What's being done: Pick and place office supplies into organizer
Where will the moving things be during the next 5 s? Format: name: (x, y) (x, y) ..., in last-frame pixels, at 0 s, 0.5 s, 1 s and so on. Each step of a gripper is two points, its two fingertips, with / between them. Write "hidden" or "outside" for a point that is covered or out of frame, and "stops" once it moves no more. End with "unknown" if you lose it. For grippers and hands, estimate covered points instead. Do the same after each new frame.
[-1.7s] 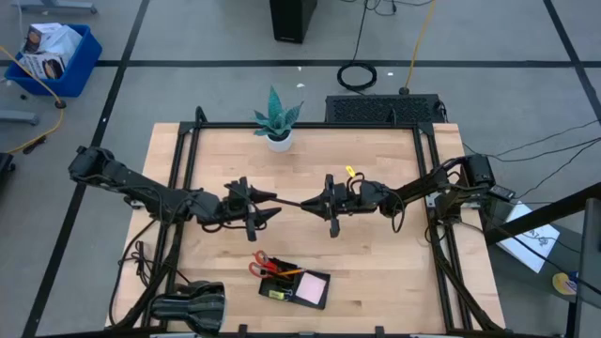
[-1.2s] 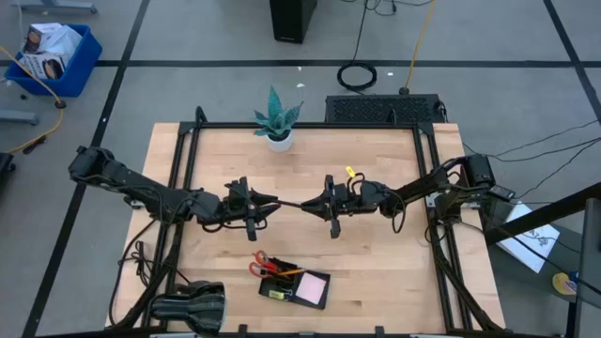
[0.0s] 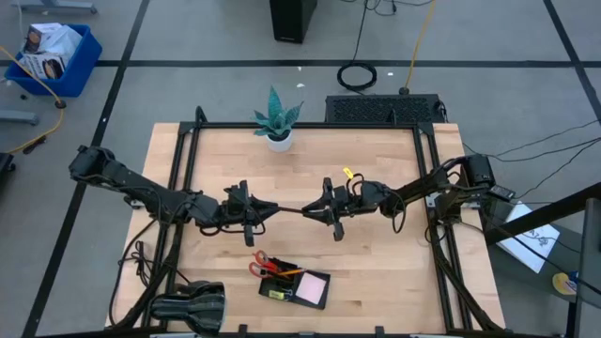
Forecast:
dark pen: (290, 210) (284, 226) (278, 241) (277, 252) (280, 260) (281, 263) stops
robot's left gripper: (279, 206)/(280, 208) (273, 216)/(273, 217) (269, 239)/(268, 240) (265, 245)/(264, 248) (267, 253)/(266, 256) (272, 254)/(268, 266) (276, 215)/(275, 237) (255, 213)/(252, 235) (243, 209)/(241, 229) (238, 199)/(236, 219) (232, 191)/(232, 210)
robot's right gripper: (302, 213)/(301, 209) (327, 207)/(326, 203) (342, 189)/(343, 186) (342, 190)/(343, 186) (342, 190)/(342, 187) (341, 191)/(342, 188) (342, 187)/(342, 184) (341, 201)/(341, 197) (341, 200)/(342, 196) (349, 196)/(349, 192) (359, 193)/(359, 189)

